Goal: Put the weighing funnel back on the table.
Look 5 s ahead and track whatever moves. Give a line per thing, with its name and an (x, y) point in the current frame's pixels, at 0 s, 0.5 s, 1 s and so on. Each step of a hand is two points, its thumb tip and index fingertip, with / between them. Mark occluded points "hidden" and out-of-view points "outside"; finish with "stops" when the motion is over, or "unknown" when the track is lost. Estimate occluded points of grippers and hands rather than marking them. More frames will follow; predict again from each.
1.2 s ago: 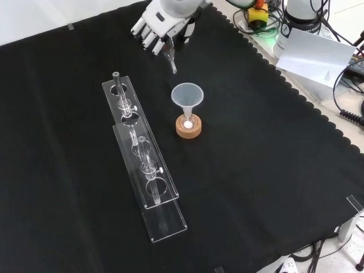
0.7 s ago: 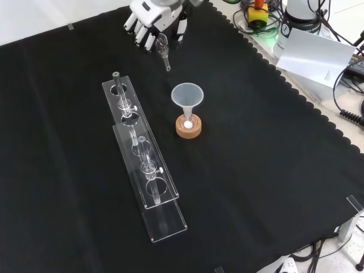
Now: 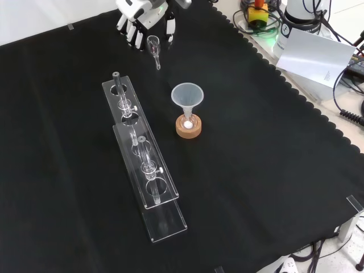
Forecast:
glass weighing funnel: (155, 50) (156, 59) (158, 67) (159, 75) (158, 83) (158, 88) (158, 91) (158, 94) (159, 96) stops
white five-fingered robot hand: (168, 48)/(140, 50) (169, 57)/(142, 59) (170, 65)/(144, 67) (171, 73)/(146, 75) (170, 81)/(146, 83) (170, 86)/(146, 89) (170, 89)/(146, 92) (170, 92)/(146, 94) (170, 93)/(146, 96) stops

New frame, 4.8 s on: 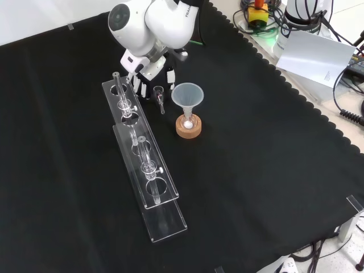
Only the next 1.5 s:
white five-fingered robot hand: (171, 95)/(147, 98) (168, 94)/(143, 98) (168, 91)/(141, 94) (167, 86)/(138, 88)

